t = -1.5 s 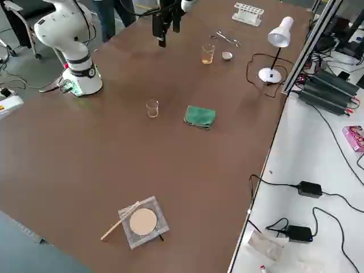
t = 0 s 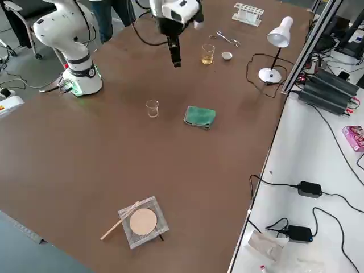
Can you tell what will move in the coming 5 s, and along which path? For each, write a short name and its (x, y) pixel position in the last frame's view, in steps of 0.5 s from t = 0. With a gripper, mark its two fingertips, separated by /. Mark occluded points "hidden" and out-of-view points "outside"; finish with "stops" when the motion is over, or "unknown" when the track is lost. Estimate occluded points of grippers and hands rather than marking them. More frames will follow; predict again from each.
robot's left gripper: outside outside outside outside outside outside outside/(258, 1) (248, 1)/(257, 3) (248, 1)/(255, 3) stops
robot's right gripper: (177, 66)/(174, 48) (176, 90)/(165, 74) (168, 112)/(155, 99) (162, 119)/(148, 108) (158, 117)/(143, 110) (153, 121)/(139, 113) (152, 120)/(138, 111) (154, 117)/(139, 109) (157, 117)/(142, 109) (160, 115)/(145, 108) (162, 112)/(147, 106)

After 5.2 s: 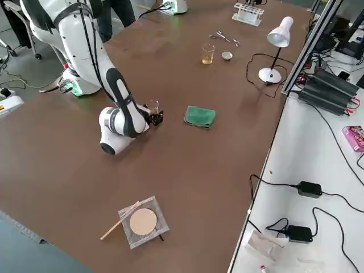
clear glass beaker: (152, 109) (152, 109) (152, 109) (153, 109) (154, 109) (156, 109) (157, 108) (160, 105) (169, 94) (178, 83) (186, 73)
robot's left gripper: (250, 2)/(253, 3) (250, 2)/(253, 3) (250, 2)/(253, 3) outside outside outside outside outside outside outside outside
robot's right gripper: (162, 112)/(148, 105) (165, 111)/(151, 104) (165, 112)/(151, 105) (165, 112)/(152, 106) (164, 111)/(154, 106) (164, 110)/(156, 106) (163, 109)/(157, 106) (166, 105)/(161, 103) (175, 97)/(169, 94) (183, 84)/(178, 82) (193, 73)/(188, 70)

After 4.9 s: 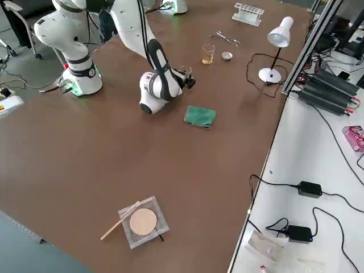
clear glass beaker: (185, 75) (188, 69) (190, 63) (191, 60) (190, 60) (188, 60) stops
thin glass rod: hidden hidden hidden hidden hidden (243, 21) (233, 29) (224, 36) (219, 39) (217, 40) (216, 41)
robot's left gripper: outside outside outside outside (250, 2)/(253, 4) (242, 18)/(245, 19) (231, 25)/(234, 26) (225, 32)/(228, 33) (219, 33)/(222, 35) stops
robot's right gripper: (192, 74)/(186, 71) (197, 67)/(192, 64) (196, 61)/(191, 57) (197, 62)/(192, 59) (195, 62)/(190, 59) (193, 58)/(188, 56) stops

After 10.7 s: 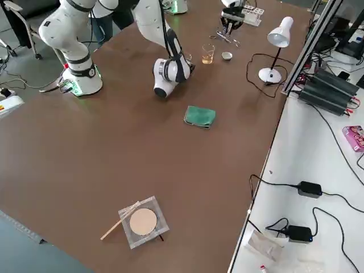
clear glass beaker: (186, 61) (189, 54) (192, 47) (195, 40) (198, 34) (200, 28) (200, 27) (201, 26) (203, 26) (204, 26) (205, 27)
robot's left gripper: (226, 32)/(229, 33) (251, 14)/(254, 15) outside outside outside outside outside outside outside outside outside
robot's right gripper: (190, 60)/(185, 57) (191, 56)/(186, 53) (193, 49)/(188, 46) (198, 39)/(193, 35) (201, 31)/(196, 27) (203, 26)/(199, 21) (202, 23)/(199, 18) (205, 23)/(203, 17) (208, 23)/(206, 17) (210, 23)/(208, 17) (210, 24)/(208, 18)

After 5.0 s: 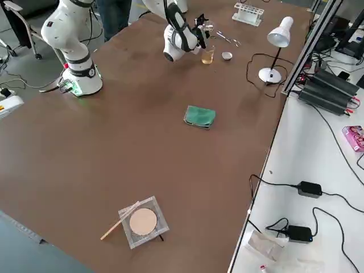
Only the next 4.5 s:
robot's left gripper: outside outside/(253, 0) (250, 1)/(253, 2) (250, 2)/(252, 3) (248, 2)/(256, 3) outside outside outside outside outside

